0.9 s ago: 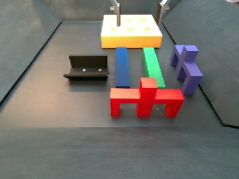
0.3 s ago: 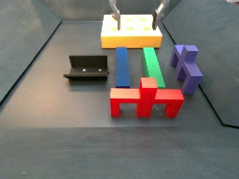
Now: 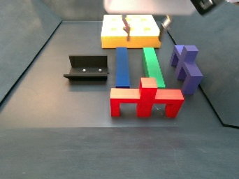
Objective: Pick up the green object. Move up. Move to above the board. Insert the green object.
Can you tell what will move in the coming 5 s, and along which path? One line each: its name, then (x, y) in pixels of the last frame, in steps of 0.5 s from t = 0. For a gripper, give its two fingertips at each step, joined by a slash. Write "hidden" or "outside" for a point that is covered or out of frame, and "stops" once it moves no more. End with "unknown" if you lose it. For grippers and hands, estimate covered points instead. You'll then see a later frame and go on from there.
green bar: (152, 69) (152, 69) (152, 69) (152, 69) (148, 69) (150, 68) (149, 67) (149, 61) (151, 55) hidden hidden
gripper: (128, 39)/(158, 39) (133, 51)/(161, 53) (133, 61)/(160, 61) (133, 63)/(159, 64) (140, 63)/(152, 63) (142, 63)/(153, 63) (142, 62)/(153, 62) (140, 60)/(151, 60) (141, 41)/(153, 42) outside outside

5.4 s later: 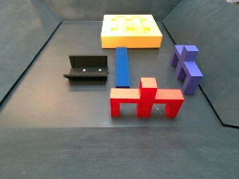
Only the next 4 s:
green bar: hidden hidden hidden hidden (135, 5) (137, 12) (139, 18) (139, 20) (139, 22)
gripper: outside outside outside outside outside (130, 9)/(139, 9) (134, 13)/(143, 12) (135, 15)/(143, 15) (133, 17)/(142, 16)

